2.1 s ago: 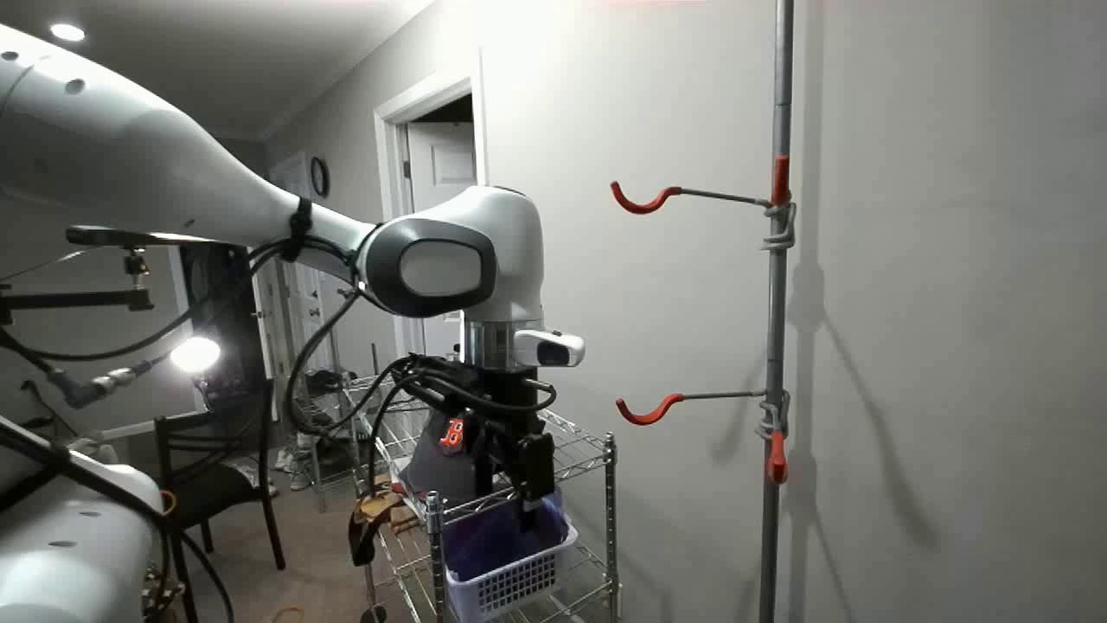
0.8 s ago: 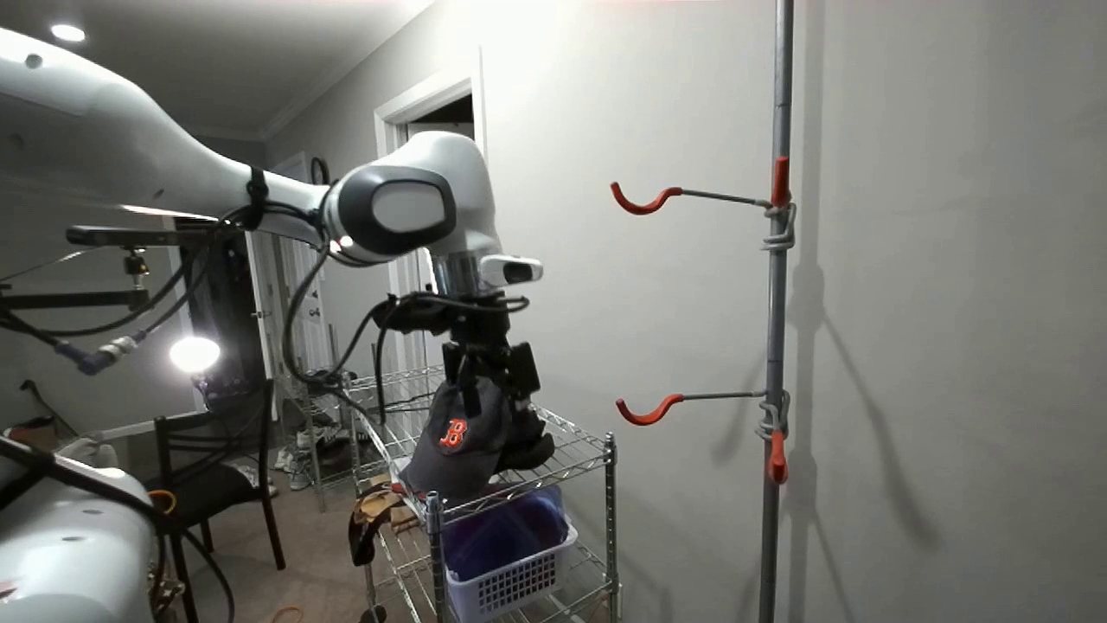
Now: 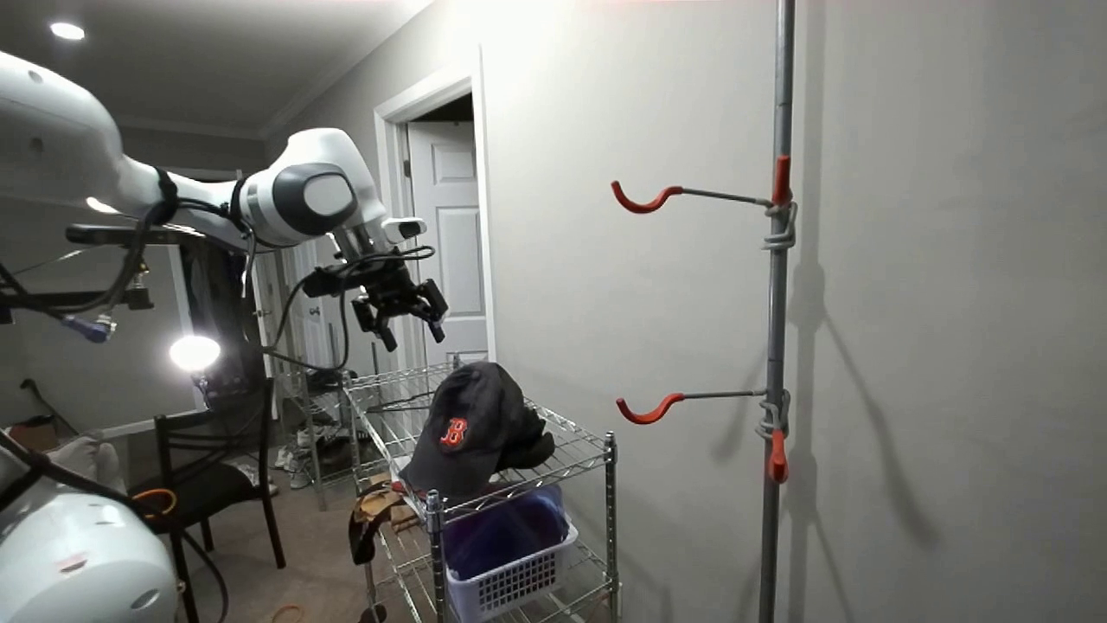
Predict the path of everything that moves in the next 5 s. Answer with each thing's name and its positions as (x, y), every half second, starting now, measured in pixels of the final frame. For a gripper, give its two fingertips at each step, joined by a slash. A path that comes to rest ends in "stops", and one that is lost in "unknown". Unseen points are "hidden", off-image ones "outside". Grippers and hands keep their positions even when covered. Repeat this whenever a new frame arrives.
navy cap with red B logo: (465, 431) (465, 431) (465, 431) (466, 431) (467, 430) (468, 427) (468, 418) (471, 397) (503, 399) (586, 440) (665, 480)
gripper: (439, 342)/(396, 350) (442, 361)/(401, 371) (459, 377)/(421, 386) (464, 386)/(432, 393) (459, 394)/(446, 397) (456, 395)/(454, 396) (465, 373)/(463, 373) (461, 346)/(459, 346) (484, 334)/(483, 334) (543, 351)/(542, 351) (665, 388)/(663, 389)

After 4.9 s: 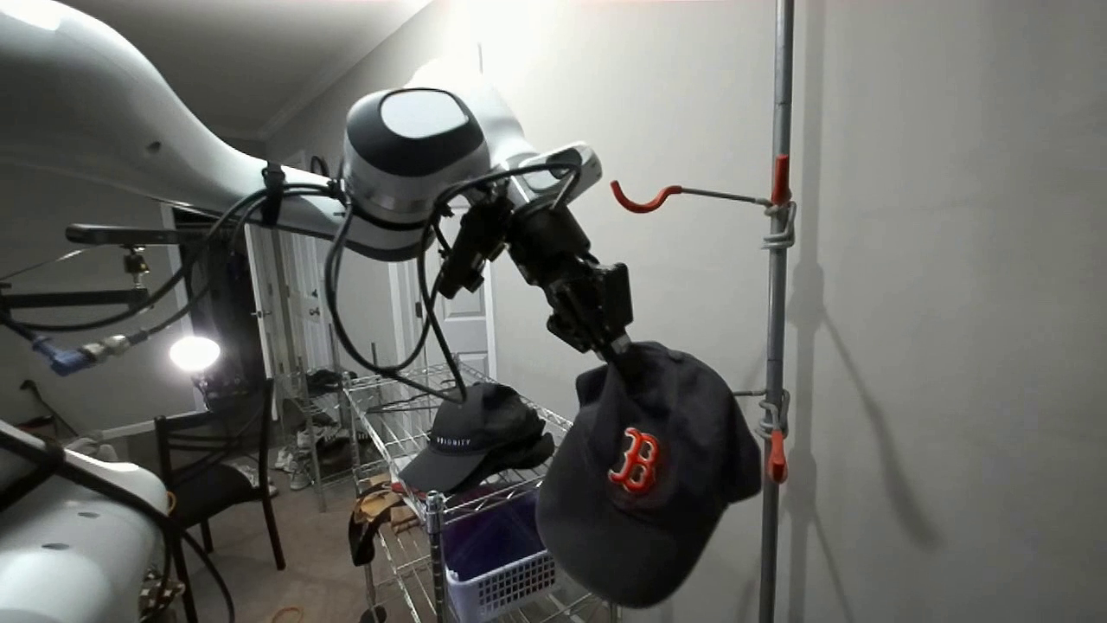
navy cap with red B logo: (647, 471) (713, 499) (744, 457) (750, 494) (761, 524) (746, 542) (748, 557) (749, 570) (792, 549) (762, 571) (784, 556)
gripper: (635, 376)/(633, 377) (709, 410)/(707, 411) (737, 370)/(734, 371) (752, 411)/(749, 412) (765, 440)/(762, 441) (749, 450)/(744, 451) (726, 446)/(692, 455) (672, 408)/(621, 429) (582, 406)/(536, 423) (509, 386)/(464, 401) (450, 380)/(405, 392)

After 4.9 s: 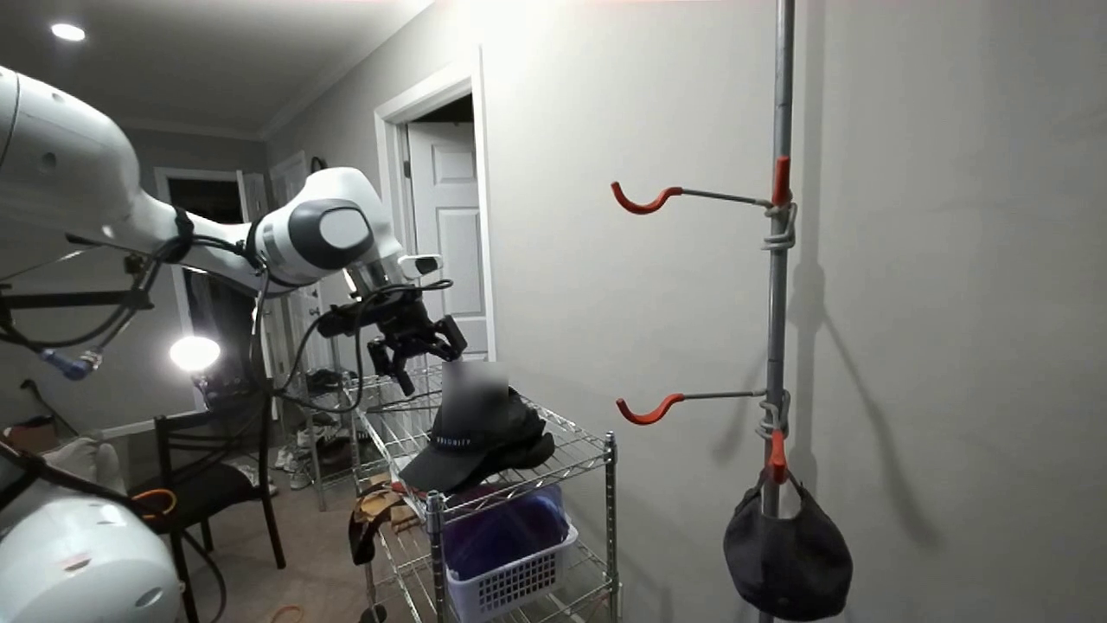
gripper: (459, 381)/(414, 394) (459, 380)/(415, 387) (485, 394)/(443, 397) (488, 400)/(458, 400) (480, 389)/(471, 388) (473, 377)/(472, 377) (465, 331)/(463, 331) (483, 348)/(461, 351) (495, 376)/(453, 377) (485, 396)/(443, 393) (469, 404)/(447, 402)

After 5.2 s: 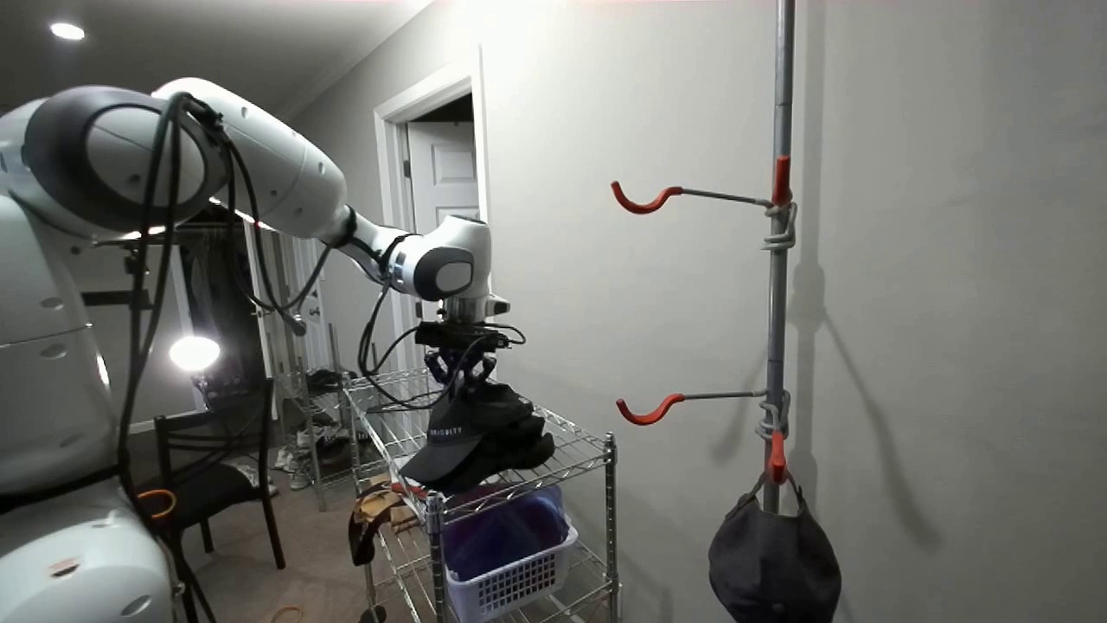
black mesh cap with white lettering: (469, 431) (465, 398) (462, 365) (496, 335) (526, 351) (531, 356) (595, 290) (675, 208) (729, 162) (720, 202) (728, 220)
gripper: (465, 403)/(452, 402) (458, 388)/(457, 388) (449, 341)/(448, 342) (474, 303)/(472, 303) (507, 324)/(505, 324) (508, 331)/(507, 331) (578, 274)/(575, 275) (663, 153)/(660, 154) (680, 140)/(678, 141) (673, 192)/(670, 192) (675, 193)/(669, 195)

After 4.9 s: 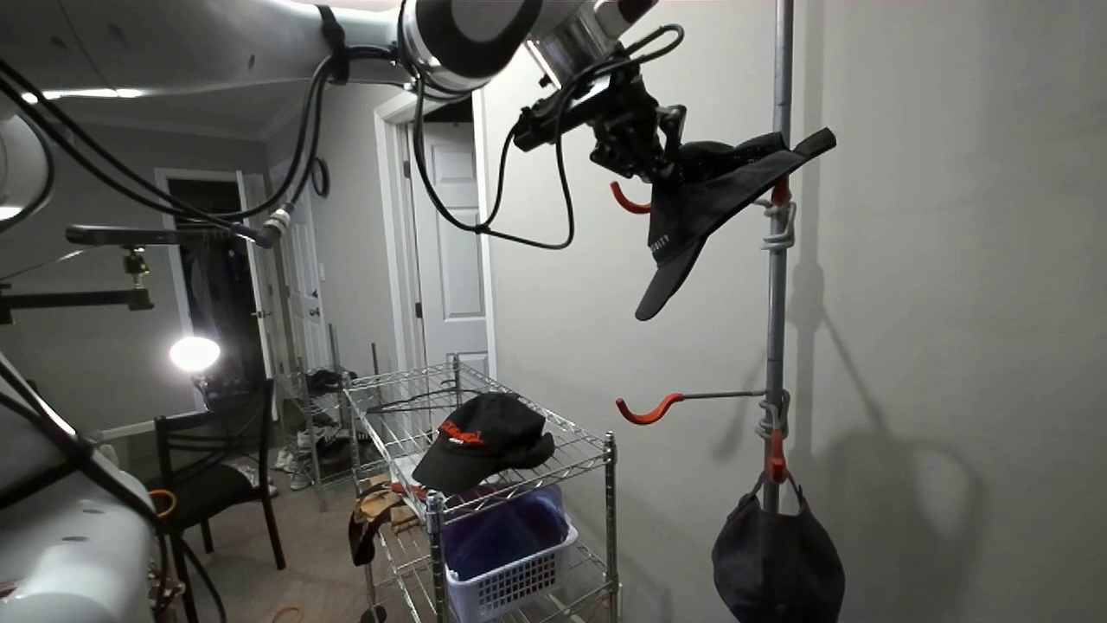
black mesh cap with white lettering: (720, 206) (777, 306) (752, 308) (823, 308) (815, 309) (786, 311) (771, 307) (799, 311) (776, 310) (788, 310) (799, 310)
gripper: (673, 194)/(670, 194) (691, 185)/(660, 195) (687, 158)/(631, 182) (642, 169)/(588, 192) (557, 220)/(511, 243) (520, 270)/(480, 291) (487, 317)/(449, 332) (480, 333)/(442, 345) (483, 333)/(445, 345) (483, 338)/(444, 350) (493, 385)/(453, 390)

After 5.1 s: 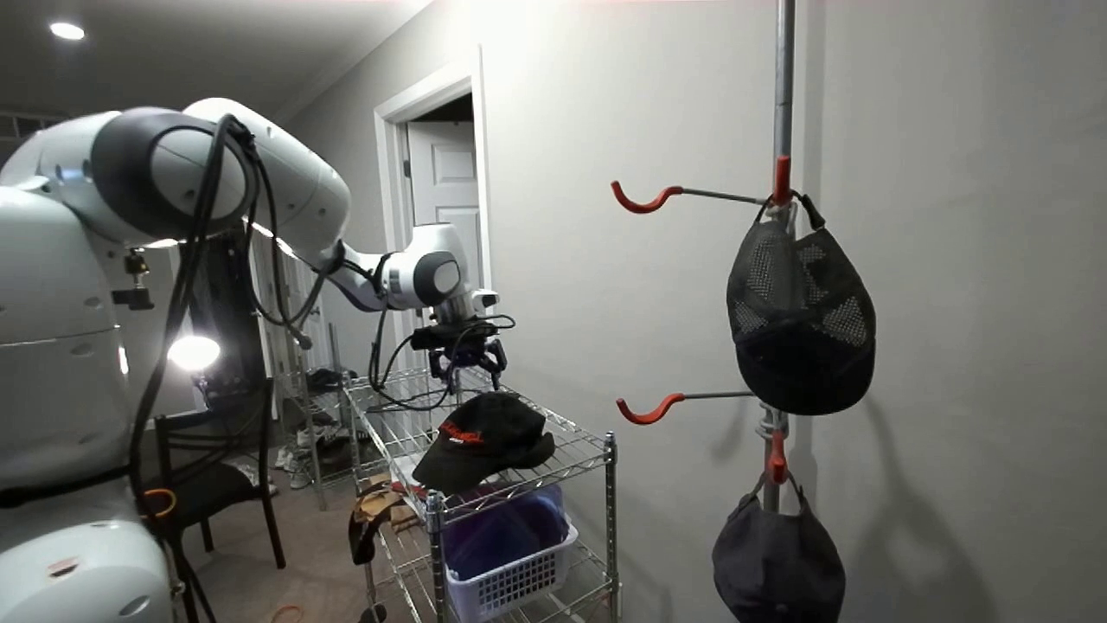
black cap with red lettering: (481, 441) (481, 441) (481, 442) (481, 443) (481, 441) (491, 419) (518, 396) (547, 393) (573, 393) (588, 418) (598, 448)
gripper: (495, 389)/(455, 393) (499, 401)/(458, 404) (503, 414)/(464, 416) (493, 425)/(474, 426) (484, 422)/(483, 422) (490, 396)/(489, 396) (498, 368)/(497, 368) (529, 363)/(528, 363) (552, 363)/(551, 364) (577, 399)/(575, 400) (579, 418)/(578, 418)

